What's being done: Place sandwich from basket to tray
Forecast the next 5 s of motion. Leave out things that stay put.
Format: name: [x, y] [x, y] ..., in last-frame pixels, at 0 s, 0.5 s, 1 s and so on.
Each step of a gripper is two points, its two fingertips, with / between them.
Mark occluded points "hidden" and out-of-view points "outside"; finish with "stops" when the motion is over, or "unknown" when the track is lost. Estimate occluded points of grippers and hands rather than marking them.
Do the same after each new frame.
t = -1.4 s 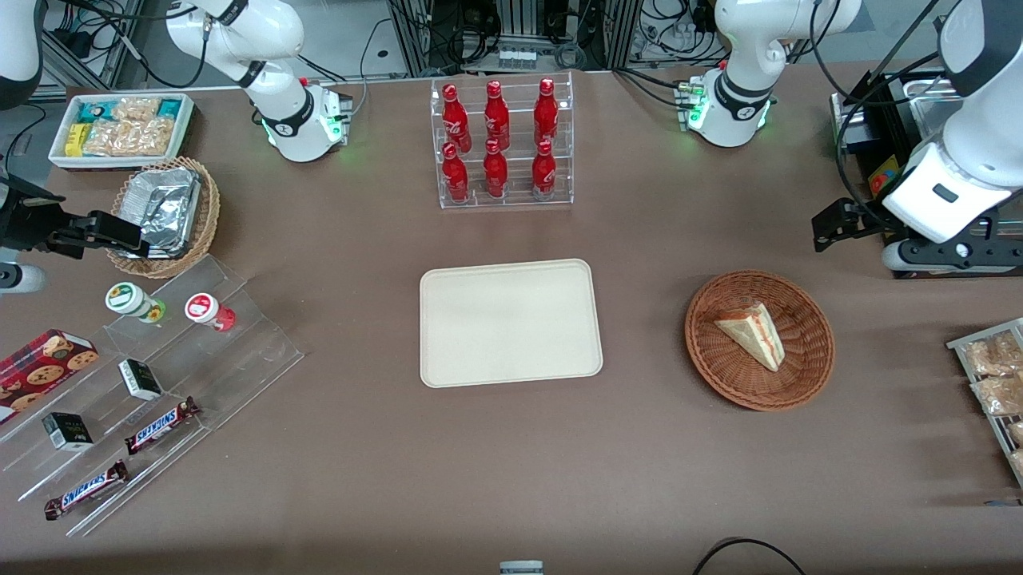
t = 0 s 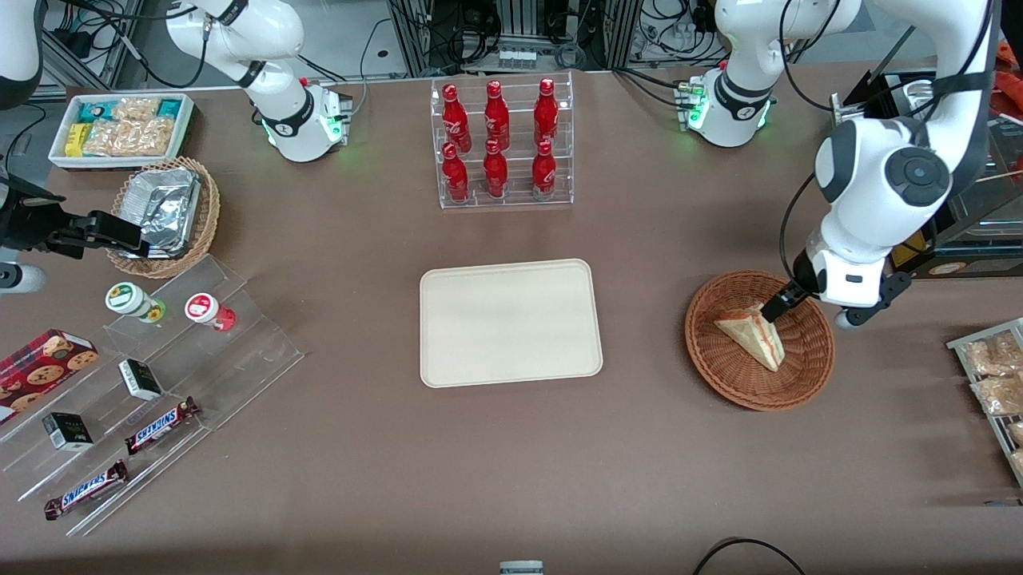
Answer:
triangular sandwich: [754, 334] [754, 334] [754, 334] [754, 334] [744, 328] [636, 319] [539, 318] [512, 326] [504, 315] stops
gripper: [769, 318]/[804, 291] [754, 331]/[784, 303] [742, 335]/[771, 308] [743, 331]/[759, 317] [736, 315]/[746, 309] [626, 268]/[634, 266] [534, 286]/[541, 286] [510, 298]/[517, 298] [496, 290]/[515, 291] [509, 292]/[556, 290] [626, 276]/[682, 268]

